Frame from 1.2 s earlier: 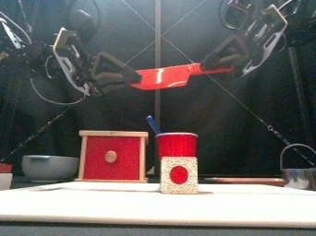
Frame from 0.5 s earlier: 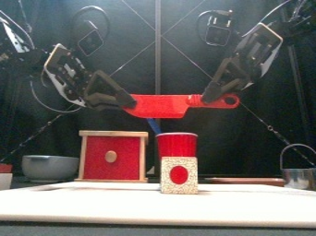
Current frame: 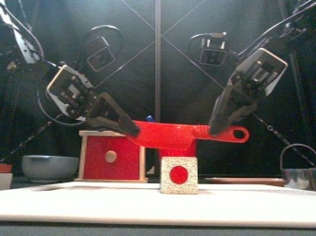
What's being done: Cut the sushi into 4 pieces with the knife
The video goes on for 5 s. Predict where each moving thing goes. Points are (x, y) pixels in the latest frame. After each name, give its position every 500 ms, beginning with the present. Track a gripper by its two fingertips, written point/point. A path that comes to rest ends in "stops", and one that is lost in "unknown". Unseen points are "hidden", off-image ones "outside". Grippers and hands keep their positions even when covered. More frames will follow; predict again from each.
red plastic knife: (180, 135) (182, 142) (183, 145) (183, 155) (184, 168) (184, 171) (185, 168) (184, 153) (183, 139) (185, 142) (186, 141)
robot's left gripper: (124, 123)/(122, 121) (123, 133)/(121, 131) (122, 140)/(120, 139) (121, 142)/(118, 141) (117, 155)/(114, 154) (113, 173)/(110, 173) (119, 161)/(116, 160) (124, 132)/(121, 131) (121, 131)/(117, 129) (121, 137)/(118, 135) (121, 137)/(117, 135)
robot's right gripper: (216, 121)/(215, 122) (219, 126)/(218, 127) (219, 129)/(218, 130) (220, 128)/(219, 129) (223, 147)/(222, 148) (223, 158)/(222, 158) (222, 149)/(221, 150) (215, 123)/(215, 124) (222, 119)/(221, 120) (224, 128)/(224, 129) (223, 125)/(222, 126)

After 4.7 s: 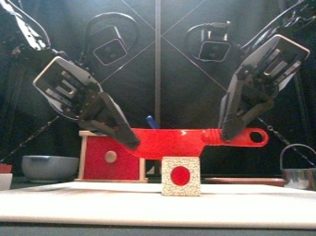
red plastic knife: (186, 141) (186, 140) (189, 162) (190, 171) (189, 171) (187, 154) (187, 125) (191, 135) (193, 154) (193, 171) (193, 172)
robot's left gripper: (121, 137)/(117, 136) (121, 134)/(118, 132) (119, 145)/(115, 143) (116, 172)/(113, 172) (123, 167)/(120, 167) (126, 155)/(124, 154) (125, 115)/(122, 112) (122, 128)/(118, 126) (120, 141)/(116, 139) (115, 162)/(111, 161) (113, 172)/(109, 172)
robot's right gripper: (225, 127)/(224, 128) (224, 125)/(223, 125) (228, 133)/(227, 134) (233, 158)/(232, 158) (229, 155)/(228, 156) (222, 145)/(221, 145) (229, 102)/(227, 103) (236, 122)/(235, 123) (237, 130)/(236, 131) (239, 149)/(238, 150) (240, 153)/(239, 154)

